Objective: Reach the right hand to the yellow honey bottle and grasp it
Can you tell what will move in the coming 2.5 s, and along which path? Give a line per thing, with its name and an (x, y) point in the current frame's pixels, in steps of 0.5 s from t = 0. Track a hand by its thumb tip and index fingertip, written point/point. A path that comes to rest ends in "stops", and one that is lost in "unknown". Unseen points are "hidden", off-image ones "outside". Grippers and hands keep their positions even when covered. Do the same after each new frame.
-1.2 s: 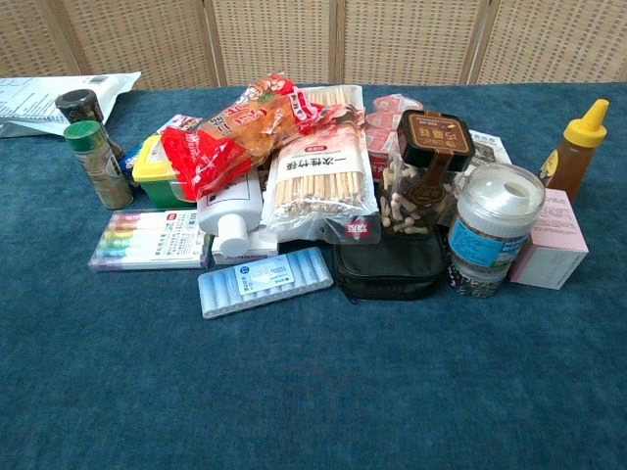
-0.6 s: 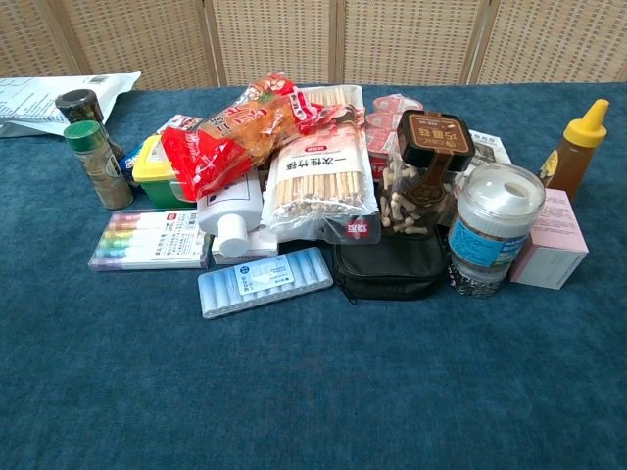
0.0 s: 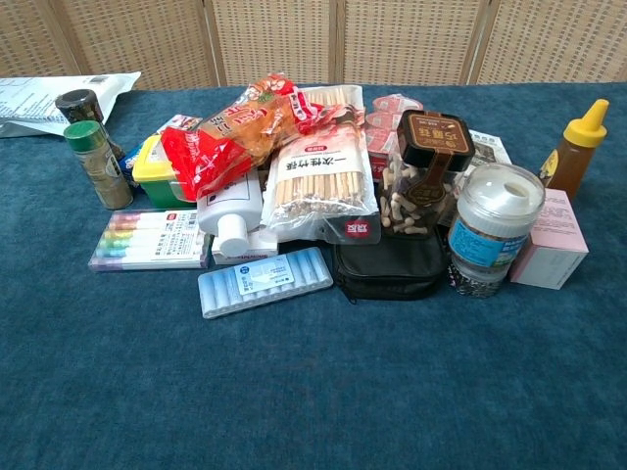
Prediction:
honey bottle with yellow cap: (572, 157) (572, 157) (572, 157) (574, 159) (610, 166) (622, 116)
right robot hand: outside (599, 175)/(586, 106) (558, 178)/(545, 116) (531, 164)/(522, 141) (547, 137)/(571, 127) (558, 72)/(584, 64)

